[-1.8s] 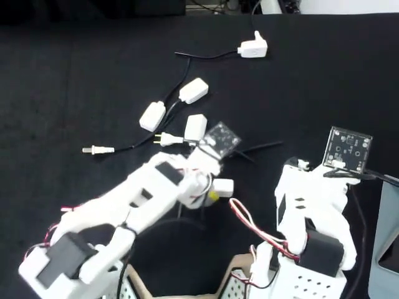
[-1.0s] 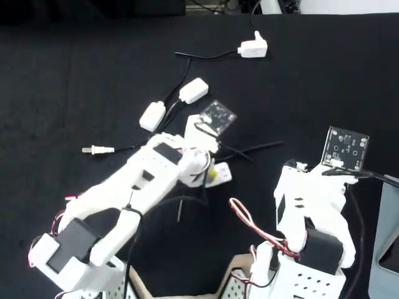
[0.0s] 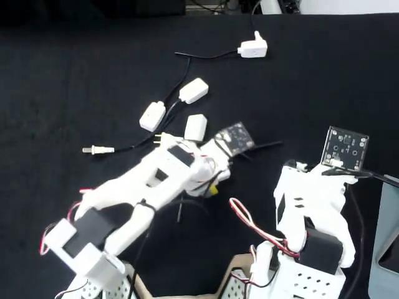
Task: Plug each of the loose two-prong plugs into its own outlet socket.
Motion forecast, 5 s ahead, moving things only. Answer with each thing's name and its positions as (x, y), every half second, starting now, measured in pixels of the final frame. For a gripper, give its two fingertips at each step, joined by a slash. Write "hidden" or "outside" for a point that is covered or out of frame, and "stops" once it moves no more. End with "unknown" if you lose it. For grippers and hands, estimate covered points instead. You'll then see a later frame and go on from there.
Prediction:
white outlet socket with black cord: (214, 174) hidden hidden (182, 173) (181, 174) (181, 174) (181, 174) (182, 175) (181, 177) (179, 183) (178, 186)
white two-prong plug with black cord: (300, 166) (299, 167) (299, 167) (291, 165) (234, 156) hidden hidden hidden hidden hidden hidden
left gripper: (214, 187)/(204, 168) (219, 185)/(207, 169) (192, 179)/(178, 163) (188, 179)/(171, 165) (136, 167)/(110, 159) (132, 172)/(105, 165) (128, 177)/(100, 172) stops
right gripper: (291, 161)/(304, 163) (290, 161)/(302, 164) (290, 161)/(302, 164) (282, 161)/(295, 162) (226, 157)/(239, 153) (203, 162)/(214, 157) (181, 167)/(190, 160) (183, 167)/(192, 160) (185, 169)/(194, 162) stops

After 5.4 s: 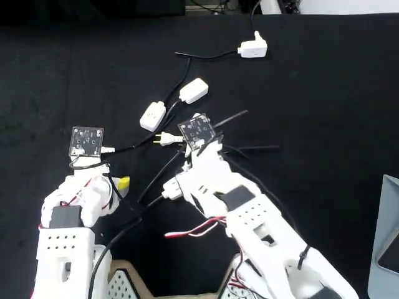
white outlet socket with black cord: (178, 186) (179, 188) (180, 191) (182, 194) (185, 195) (188, 196) (200, 199) (208, 201) stops
white two-prong plug with black cord: (188, 166) (188, 171) (189, 176) (189, 179) hidden hidden hidden hidden hidden hidden hidden
left gripper: (128, 178)/(100, 173) (128, 178)/(100, 173) (128, 178)/(100, 173) (128, 178)/(100, 173) (128, 178)/(100, 173) (128, 178)/(100, 173) (167, 197)/(142, 185) (188, 204)/(165, 188) (186, 192)/(161, 177) (192, 193)/(171, 178) (205, 203)/(192, 188)
right gripper: (183, 170)/(193, 163) (184, 175)/(194, 168) (184, 180)/(194, 173) (186, 183)/(196, 176) (188, 182)/(199, 176) (191, 181)/(201, 175) (212, 179)/(226, 174) (225, 177)/(243, 173) (227, 175)/(249, 170) (230, 170)/(254, 165) (234, 164)/(257, 157)

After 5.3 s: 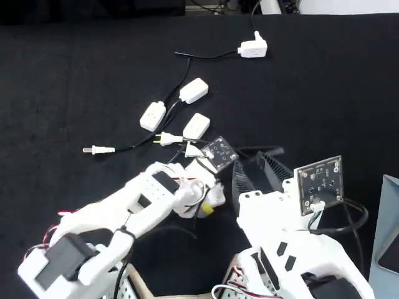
white outlet socket with black cord: (210, 199) hidden hidden hidden hidden (162, 73) stops
white two-prong plug with black cord: (218, 188) hidden (160, 92) hidden hidden (178, 73) stops
white outlet socket with black cord: (153, 116) (153, 116) (153, 116) (153, 116) (153, 116) (153, 116) (153, 116) (153, 116) (156, 119) (159, 120) (159, 120)
left gripper: (213, 209)/(204, 194) (199, 181)/(190, 170) (154, 108)/(141, 102) (148, 80)/(137, 73) (154, 72)/(143, 64) (157, 65)/(135, 57) (148, 73)/(138, 70) (148, 95)/(140, 92) (154, 111)/(146, 109) (156, 116)/(149, 114) (157, 114)/(150, 112)
right gripper: (237, 160)/(259, 152) (236, 160)/(258, 152) (230, 160)/(252, 153) (228, 158)/(249, 152) (237, 156)/(258, 151) stops

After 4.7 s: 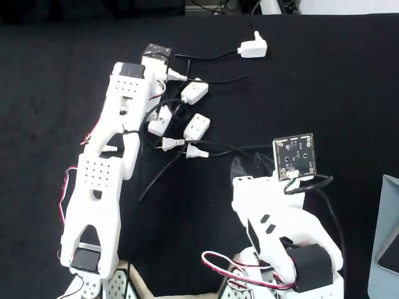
left gripper: (156, 116)/(149, 115) (158, 113)/(150, 111) (156, 105)/(149, 103) (154, 96)/(144, 93) (153, 91)/(141, 88) (159, 102)/(144, 99) (165, 113)/(148, 109) (169, 119)/(150, 115) (171, 118)/(151, 114) (171, 121)/(153, 115) (172, 134)/(157, 126)

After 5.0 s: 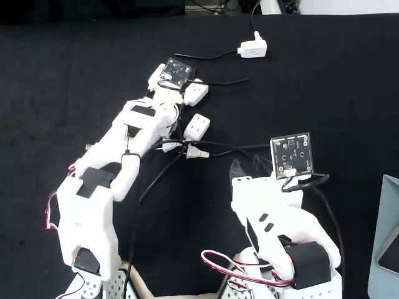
white outlet socket with black cord: (196, 128) (201, 146) stops
white outlet socket with black cord: (195, 93) hidden hidden (201, 120) stops
white outlet socket with black cord: hidden (159, 180) (151, 186) (142, 192) (139, 194) (139, 194) (138, 192) (137, 189) stops
white two-prong plug with black cord: (171, 145) (180, 175) (179, 174) stops
white two-prong plug with black cord: (196, 152) (203, 166) stops
white two-prong plug with black cord: (102, 148) (101, 146) (101, 146) (101, 146) (101, 146) hidden hidden hidden hidden hidden (170, 195)
left gripper: (172, 134)/(157, 126) (177, 176)/(162, 166) (177, 173)/(156, 164) (178, 169)/(150, 162) (163, 167)/(131, 159) (135, 170)/(108, 155) (120, 164)/(102, 149) (111, 151)/(102, 142) (95, 149)/(90, 141) (142, 166)/(134, 161) (173, 175)/(159, 173)

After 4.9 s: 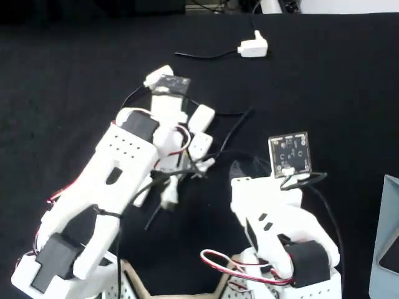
white two-prong plug with black cord: (170, 194) (171, 196) (171, 197) (170, 200) (164, 206) (163, 208) (156, 209) (173, 206) (206, 198) (220, 194) (221, 193)
left gripper: (179, 179)/(168, 178) (149, 157)/(120, 155) (115, 150)/(78, 154) (89, 164)/(58, 176) (92, 171)/(61, 180) stops
right gripper: (235, 161)/(254, 156) (221, 166)/(240, 160) (197, 178)/(215, 170) (168, 193)/(184, 185) (159, 198)/(171, 193) (158, 200)/(169, 196) (150, 203)/(161, 199) (166, 199)/(177, 195) (199, 192)/(210, 188) (213, 189)/(223, 184) (214, 188)/(224, 183)

